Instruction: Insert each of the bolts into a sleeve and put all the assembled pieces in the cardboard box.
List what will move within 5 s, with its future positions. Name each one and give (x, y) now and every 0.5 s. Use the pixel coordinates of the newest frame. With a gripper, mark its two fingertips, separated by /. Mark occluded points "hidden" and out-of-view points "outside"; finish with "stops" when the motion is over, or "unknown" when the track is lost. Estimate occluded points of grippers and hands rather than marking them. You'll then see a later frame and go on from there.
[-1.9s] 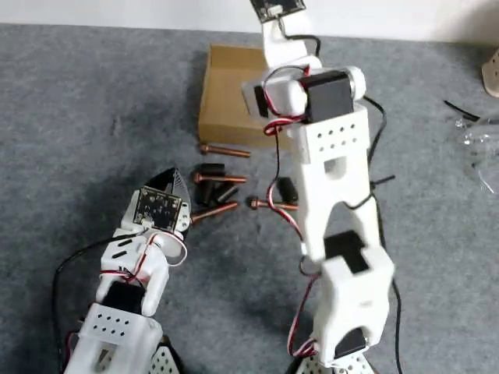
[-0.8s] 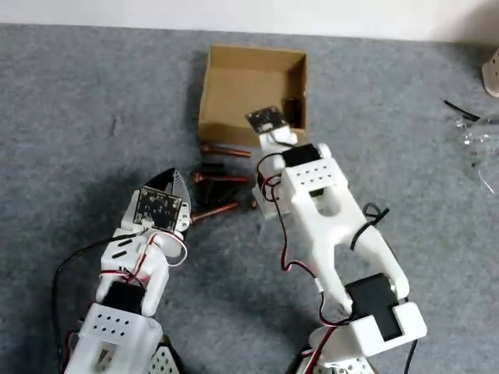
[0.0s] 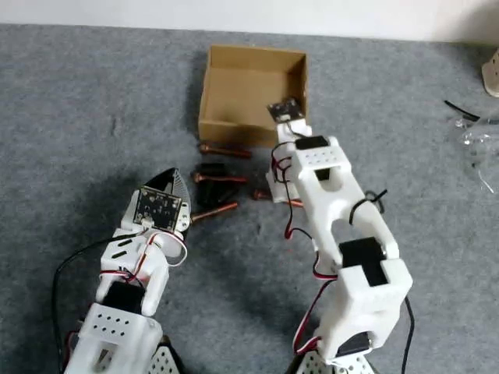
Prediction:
copper bolt: (278, 199) (277, 202) (276, 205) (275, 208) (275, 212) (275, 217) stops
left gripper: (173, 168)/(177, 169) (173, 168)/(177, 169) (173, 168)/(177, 169) (174, 170)/(178, 171) (176, 174)/(180, 174) (178, 178)/(182, 177) (184, 182)/(191, 178) (190, 186)/(199, 180) (196, 183)/(211, 173) (198, 182)/(214, 171) (198, 184)/(215, 172)
right gripper: (280, 193)/(299, 186) (284, 192)/(301, 186) (288, 191)/(304, 186) (293, 194)/(307, 190) (297, 200)/(312, 196) (302, 206)/(316, 203) stops

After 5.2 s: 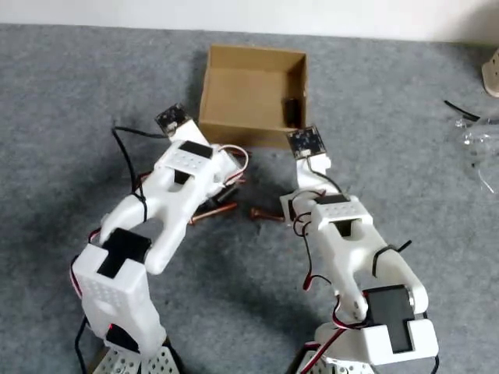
copper bolt: (219, 180) (218, 184) hidden hidden hidden (213, 192) (213, 192) (213, 192) (213, 192) (211, 193) (208, 195)
copper bolt: (212, 213) (215, 219) (225, 238) (232, 252) stops
black sleeve: (225, 193) (226, 199) (219, 213) (214, 223) stops
left gripper: (198, 185)/(215, 172) (201, 189)/(218, 178) (197, 195)/(215, 184) (192, 196)/(211, 187) (186, 194)/(208, 189) (176, 195)/(200, 193) (183, 193)/(206, 189) (191, 191)/(212, 184) (186, 194)/(206, 182) stops

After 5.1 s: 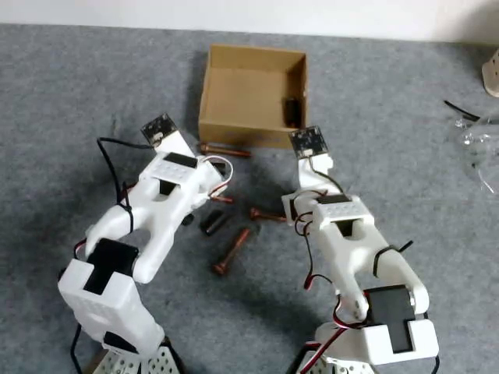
copper bolt: (207, 196) (204, 195) (201, 194) (197, 192) hidden hidden (188, 173) (174, 166) (185, 165) (214, 169) (221, 174)
black sleeve: hidden hidden hidden hidden hidden hidden (285, 197) (261, 198) (246, 202) (242, 208) (242, 208)
black sleeve: (214, 223) (207, 227) (203, 230) (203, 230) (203, 230) (203, 230) (203, 230) (203, 230) hidden hidden hidden
left gripper: (190, 195)/(203, 185) (192, 192)/(201, 186) (193, 189)/(199, 185) (187, 186)/(194, 184) (173, 183)/(181, 182) (179, 181)/(188, 179) (184, 178)/(194, 177) (173, 170)/(185, 167) (185, 169)/(197, 166) (214, 174)/(227, 171) (219, 178)/(233, 175)
right gripper: (303, 208)/(317, 204) (303, 208)/(317, 204) (303, 208)/(317, 204) (303, 208)/(317, 204) (302, 206)/(316, 202) (290, 202)/(304, 197) (278, 198)/(293, 191) (250, 198)/(265, 188) (235, 202)/(250, 190) (232, 209)/(245, 196) (232, 209)/(245, 196)

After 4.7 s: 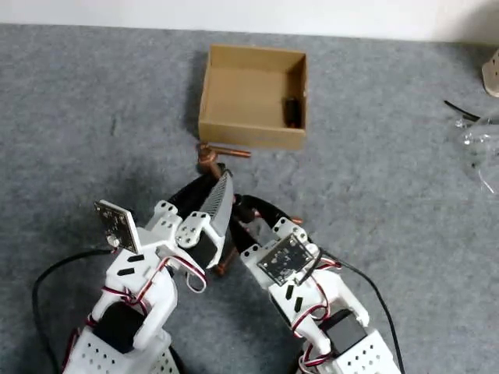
copper bolt: (214, 169) (222, 176) (227, 182) (233, 189) (248, 210) (248, 210) (254, 207) (267, 201) (281, 194) (281, 165) (281, 96)
black sleeve: (242, 208) (242, 208) (243, 209) (245, 208) (246, 208) (246, 209) (253, 206) (265, 200) (280, 192) (281, 164) (282, 99)
left gripper: (214, 174)/(227, 171) (221, 179)/(234, 178) (224, 184)/(238, 182) (229, 189)/(244, 188) (232, 188)/(275, 205) (188, 168)/(202, 174) (175, 166)/(179, 168) (172, 168)/(177, 169) (161, 161)/(165, 162) stops
right gripper: (232, 209)/(245, 196) (232, 209)/(245, 197) (232, 209)/(247, 198) (233, 209)/(249, 197) (234, 208)/(250, 196) (234, 208)/(250, 196) (240, 205)/(257, 192) (252, 198)/(270, 186) (268, 191)/(286, 181) (271, 165)/(287, 157) (274, 96)/(289, 90)

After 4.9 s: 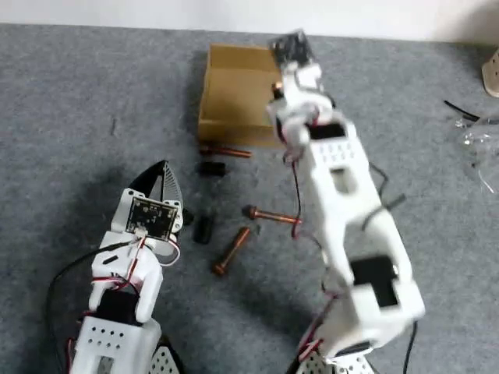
copper bolt: (283, 100) (276, 87) hidden hidden (272, 114) hidden (272, 114) stops
black sleeve: (282, 99) hidden hidden hidden (272, 115) hidden (272, 115) stops
left gripper: (164, 161)/(168, 162) (164, 161)/(168, 162) (164, 161)/(168, 162) (164, 161)/(168, 162) (162, 161)/(166, 162) (157, 160)/(161, 161) (151, 159)/(155, 161) stops
right gripper: (275, 97)/(291, 92) (270, 90)/(285, 85) (268, 105)/(286, 99) (270, 106)/(291, 100) (267, 102)/(291, 96) (236, 116)/(257, 107) (201, 150)/(220, 136) (203, 157)/(220, 142) (206, 158)/(223, 143) (214, 160)/(230, 144) (220, 158)/(231, 147)

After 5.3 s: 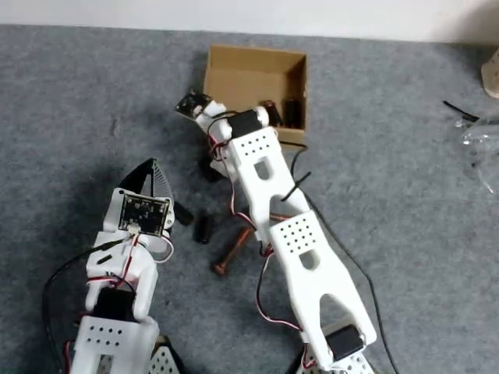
copper bolt: hidden hidden hidden hidden (217, 106) (243, 140) (252, 189) (242, 211) (224, 212) (221, 217) (220, 217)
right gripper: (223, 157)/(230, 150) (225, 156)/(232, 150) (221, 140)/(228, 135) (213, 119)/(221, 115) (218, 114)/(226, 109) (242, 146)/(251, 140) (251, 196)/(260, 189) (243, 220)/(251, 213) (226, 221)/(233, 214) (222, 225)/(229, 218) (221, 225)/(228, 218)

